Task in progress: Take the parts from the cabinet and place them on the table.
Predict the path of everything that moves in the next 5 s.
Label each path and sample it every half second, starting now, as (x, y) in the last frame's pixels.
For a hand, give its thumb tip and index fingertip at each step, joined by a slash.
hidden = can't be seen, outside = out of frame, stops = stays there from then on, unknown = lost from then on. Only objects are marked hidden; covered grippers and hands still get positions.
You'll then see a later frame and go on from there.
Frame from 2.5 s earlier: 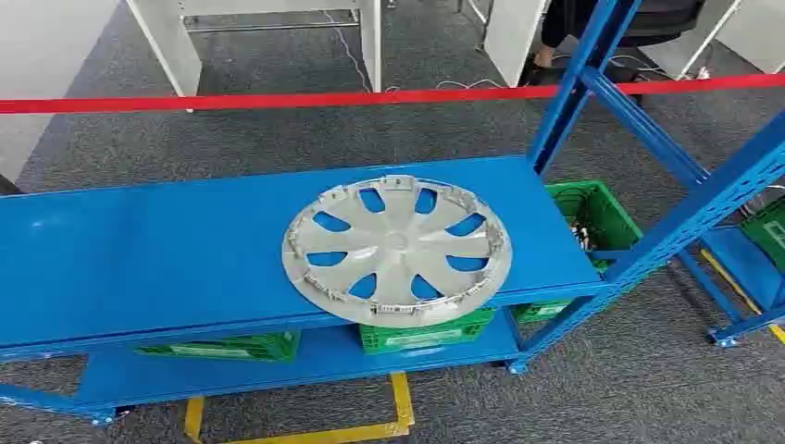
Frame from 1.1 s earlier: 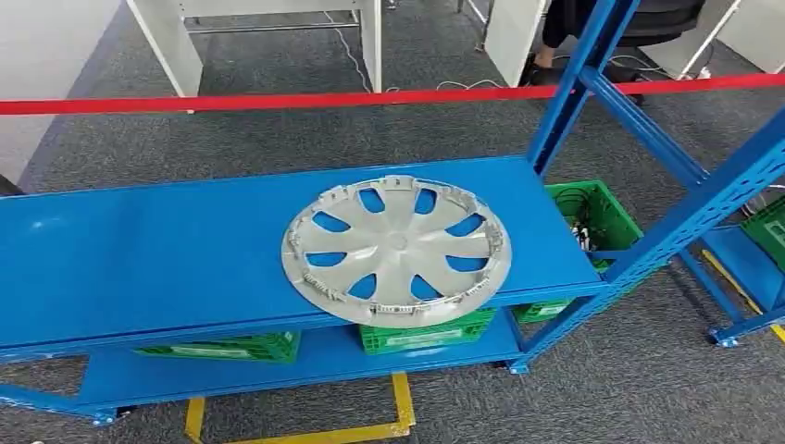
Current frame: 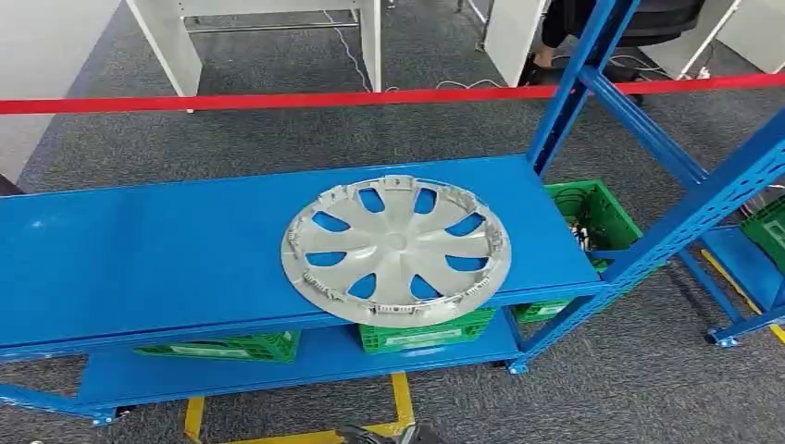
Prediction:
right robot hand: outside outside (318, 432)/(310, 363) (325, 392)/(320, 341) (331, 379)/(300, 348) (335, 380)/(294, 354) (343, 373)/(300, 345) (350, 366)/(308, 335) (352, 364)/(305, 334) (362, 354)/(314, 326) (369, 340)/(325, 312)

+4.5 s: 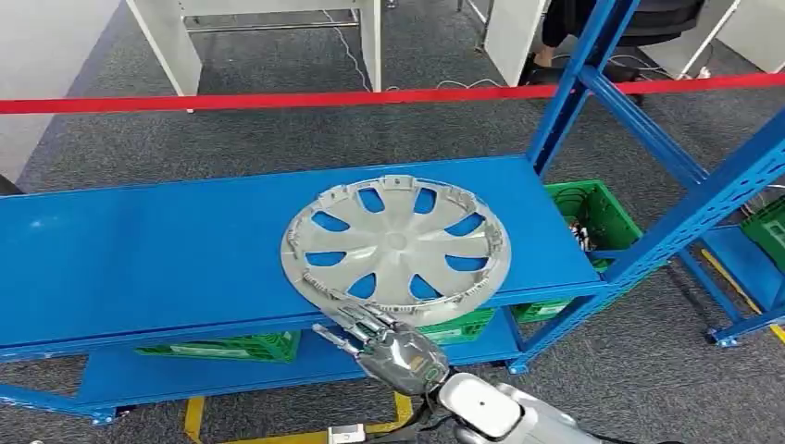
grey plastic hubcap: (396, 250) (396, 250) (396, 250) (396, 248) (396, 247) (397, 246) (396, 245) (396, 245) (394, 243) (392, 243) (380, 257)
right robot hand: (362, 354)/(314, 326) (369, 340)/(325, 312) (374, 333)/(336, 307) (376, 330)/(342, 305) (375, 327)/(342, 302) (377, 325)/(344, 299) (379, 321)/(346, 293) (380, 316)/(351, 285) (375, 312)/(346, 284) (372, 307)/(345, 284) (367, 315)/(339, 299)

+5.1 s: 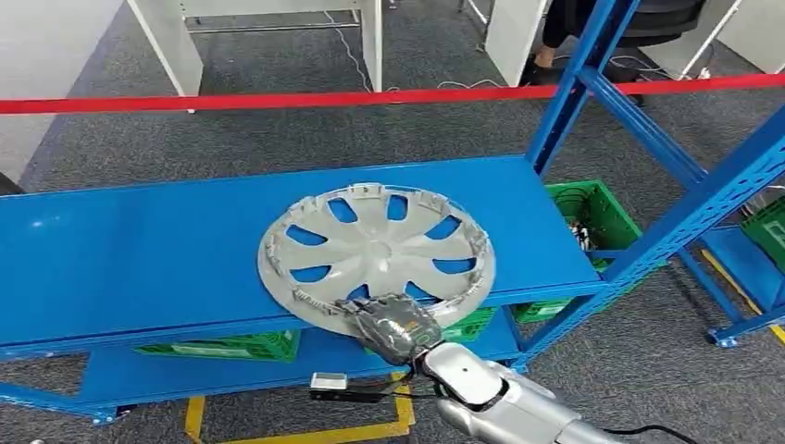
grey plastic hubcap: (377, 260) (292, 330) (320, 302) (320, 295) (325, 294) (332, 293) (348, 288) (368, 281) (385, 275) (378, 274) (370, 273)
right robot hand: (365, 318)/(337, 303) (314, 361)/(291, 340) (347, 341)/(321, 321) (351, 340)/(325, 320) (361, 335)/(338, 312) (367, 333)/(346, 309) (391, 327)/(377, 301) (420, 319)/(415, 294) (439, 312)/(440, 288) (443, 308)/(450, 281) (435, 306)/(442, 279)

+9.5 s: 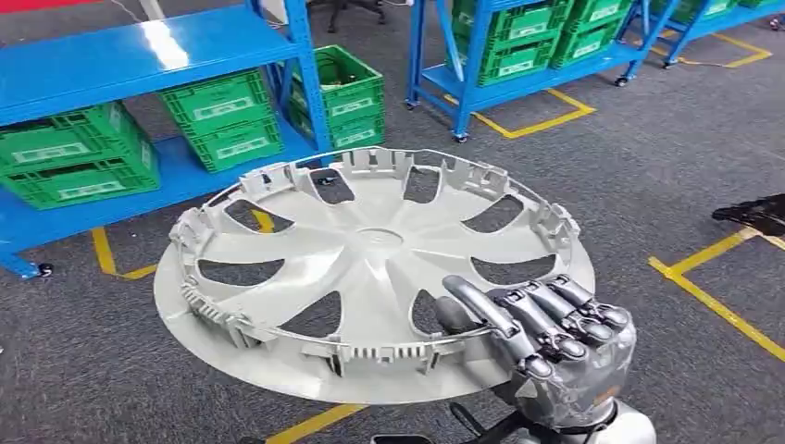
grey plastic hubcap: (374, 274) (380, 271) (385, 269) (394, 265) (400, 264) (407, 263) (414, 262) (417, 260) (413, 263) stops
right robot hand: (438, 307)/(446, 281) (442, 307)/(451, 282) (446, 308)/(455, 283) (451, 307)/(459, 283) (459, 307)/(467, 285) (467, 308)/(475, 287) (472, 309)/(479, 288) (471, 307)/(478, 287) (472, 309)/(478, 287) (468, 307)/(474, 286) (466, 305)/(472, 286)

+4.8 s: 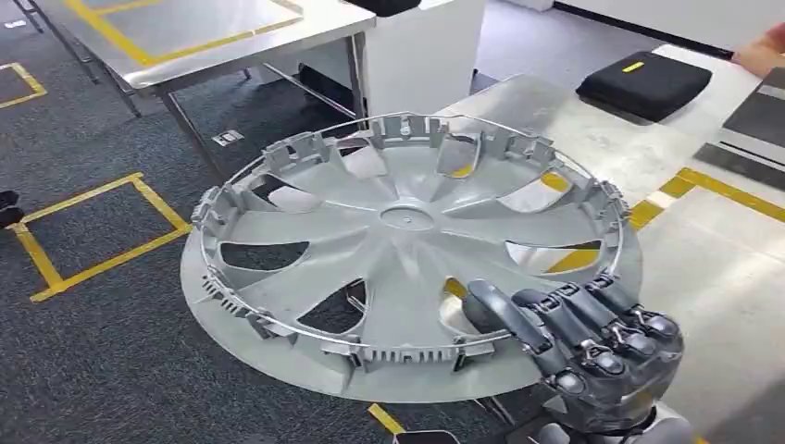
grey plastic hubcap: (412, 258) (408, 259) (403, 261) (403, 260) (400, 262) (396, 263) (396, 262) (394, 262) (386, 267) (408, 262) (437, 257)
right robot hand: (466, 305)/(472, 286) (466, 305)/(473, 286) (466, 305)/(473, 287) (462, 304)/(470, 286) (460, 304)/(467, 286) (458, 304)/(465, 286) (456, 303)/(462, 285) (452, 303)/(458, 284) (444, 304)/(447, 285) (453, 296)/(453, 274) (467, 286)/(463, 262)

